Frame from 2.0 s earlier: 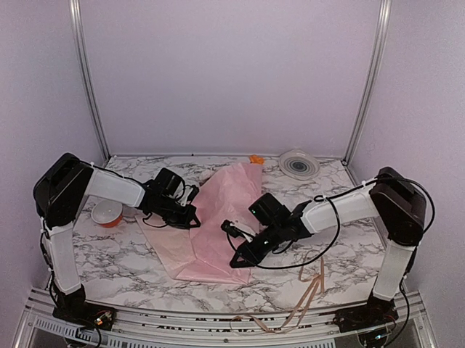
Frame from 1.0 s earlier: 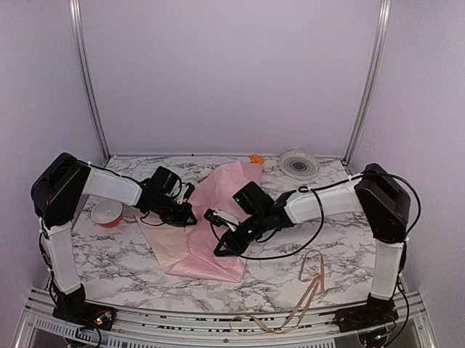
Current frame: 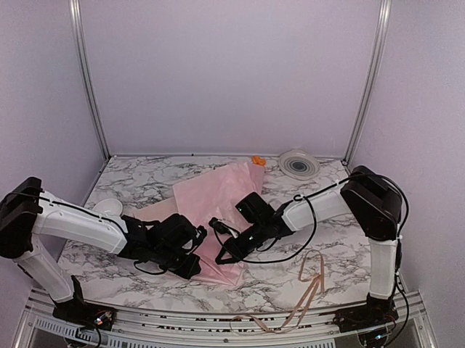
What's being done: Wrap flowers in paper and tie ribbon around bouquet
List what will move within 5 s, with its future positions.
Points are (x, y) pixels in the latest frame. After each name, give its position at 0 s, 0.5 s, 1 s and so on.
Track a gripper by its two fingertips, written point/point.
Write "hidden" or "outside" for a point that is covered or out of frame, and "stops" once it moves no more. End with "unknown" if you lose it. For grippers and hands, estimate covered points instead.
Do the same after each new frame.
pink wrapping paper: (205, 220) (205, 220) (205, 220) (206, 220) (214, 220) (224, 221) (230, 222) (231, 222) (233, 222) stops
robot's left gripper: (197, 270)/(199, 271) (148, 274)/(155, 276) (140, 258)/(157, 254) (163, 250)/(171, 245) (180, 229)/(181, 229) (218, 226)/(219, 226) (222, 238)/(222, 238) (222, 240)/(222, 240) (240, 231)/(241, 231) (244, 243)/(244, 243) (244, 243)/(244, 243)
robot's right gripper: (217, 264)/(218, 264) (216, 263)/(216, 263) (215, 262)/(215, 262) (218, 262)/(218, 262) (217, 264)/(217, 264) (217, 266)/(217, 266) (219, 251)/(219, 251) (248, 234)/(251, 235) (238, 246)/(240, 247) (250, 219)/(252, 220) (260, 193)/(271, 202)

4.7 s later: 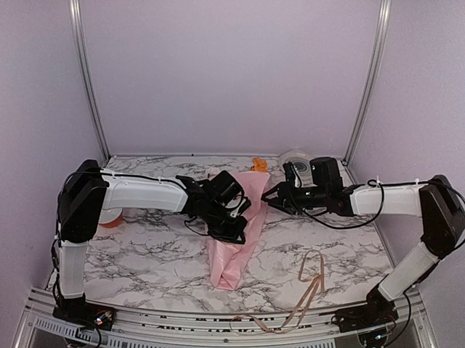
pink wrapping paper: (235, 221) (235, 221) (239, 221) (244, 221) stops
orange flower: (259, 165) (259, 165) (257, 165) (251, 165) (249, 166) (244, 167) stops
white and pale pink flowers: (214, 174) (214, 174) (214, 174) hidden (208, 181) (204, 184) stops
robot's left gripper: (244, 243)/(244, 243) (244, 243)/(244, 243) (244, 240)/(253, 243) (246, 224)/(250, 226) (258, 257)/(261, 259) (268, 274)/(273, 283) (272, 290)/(276, 299) (271, 275)/(275, 284) (264, 264)/(270, 275) (260, 260)/(266, 273) (260, 261)/(266, 273)
robot's right gripper: (261, 198)/(268, 204) (254, 193)/(264, 203) (255, 204)/(255, 204) (256, 212)/(257, 212) (256, 211)/(256, 211) (256, 212)/(256, 212) (257, 212)/(257, 213) (258, 213)/(258, 213) (259, 213)/(259, 213) (264, 206)/(277, 211) (259, 230)/(270, 235)

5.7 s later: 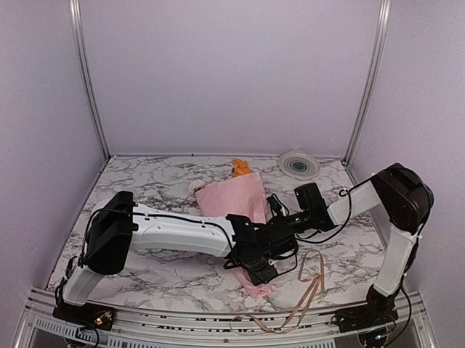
pink wrapping paper: (240, 221) (240, 221) (240, 221) (240, 219) (239, 213) (238, 209) (238, 205) (237, 212) (235, 223) (233, 234) (233, 235)
tan ribbon: (299, 303) (299, 303) (299, 303) (286, 294) (250, 270) (233, 265) (224, 269) (220, 268) (217, 266) stops
white and pale pink flowers: (198, 186) (198, 186) (198, 186) (199, 184) (204, 179) (206, 176) (208, 173) (205, 177) (200, 183) (195, 189) (194, 189)
robot's left gripper: (258, 259)/(267, 278) (262, 296)/(260, 317) (261, 316)/(255, 335) (251, 316)/(251, 316) (204, 225)/(204, 225) (179, 205)/(179, 206) (170, 237)/(170, 237) (176, 220)/(176, 220) (176, 219)/(176, 219) (169, 200)/(183, 207) (169, 221)/(181, 226)
robot's right gripper: (257, 235)/(257, 235) (257, 235)/(258, 235) (257, 236)/(257, 236) (257, 232)/(257, 232) (256, 217)/(256, 217) (257, 216)/(257, 216) (255, 205)/(255, 205) (250, 211)/(250, 211) (250, 245)/(250, 245) stops

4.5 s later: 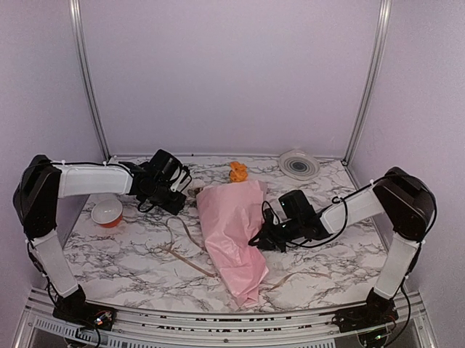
pink wrapping paper: (233, 234) (233, 235) (232, 236) (232, 237) (232, 238) (237, 239) (243, 240) stops
tan ribbon: (215, 264) (215, 264) (215, 264) (221, 260) (225, 255) (232, 258) (238, 262) (240, 262) (240, 262) (240, 262) (240, 255)
robot's left gripper: (169, 200)/(183, 207) (169, 221)/(181, 226) (145, 242)/(159, 244) (156, 248)/(157, 248) (186, 185)/(186, 185) (221, 240)/(221, 240) (233, 241)/(234, 241) stops
robot's right gripper: (250, 243)/(250, 243) (248, 245)/(248, 245) (247, 247)/(247, 247) (248, 249)/(248, 249) (248, 249)/(248, 249) (249, 249)/(249, 250) (256, 242)/(262, 244) (292, 241)/(307, 240) (299, 269)/(319, 263) (308, 273)/(312, 271) (321, 225)/(321, 225)

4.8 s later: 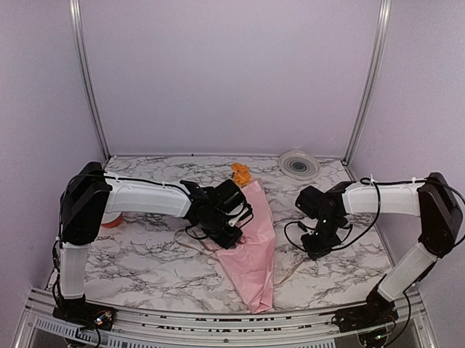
tan ribbon: (238, 260) (243, 245) (233, 250) (238, 256) (243, 261) (249, 267) (247, 265) (244, 263) (242, 261) stops
robot's left gripper: (233, 244)/(233, 245) (233, 244)/(233, 244) (233, 244)/(233, 245) (233, 245)/(234, 245) (235, 228)/(235, 228) (278, 242)/(278, 243) (258, 231)/(258, 232) (242, 233)/(251, 244) (225, 228)/(230, 232) (220, 243)/(224, 248) (233, 244)/(233, 244)
robot's right gripper: (313, 258)/(314, 258) (318, 171)/(318, 171) (249, 194)/(249, 194) (244, 242)/(244, 242) (249, 248)/(250, 248) (248, 246)/(249, 246) (248, 245)/(248, 245) (248, 245)/(248, 245) (247, 244)/(247, 244) stops

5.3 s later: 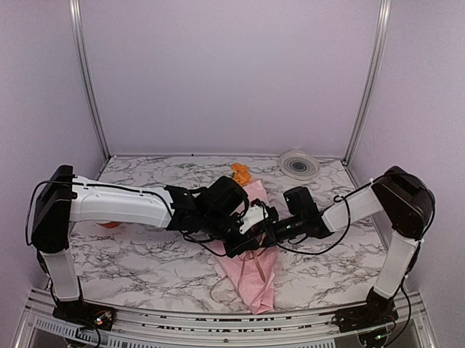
robot's left gripper: (257, 247)/(257, 248) (250, 244)/(256, 255) (234, 236)/(246, 252) (235, 248)/(240, 251) (226, 248)/(226, 248) (207, 257)/(210, 259) (206, 242)/(219, 260) (229, 259)/(240, 287) (224, 268)/(227, 274) (225, 257)/(231, 269) (226, 268)/(229, 274)

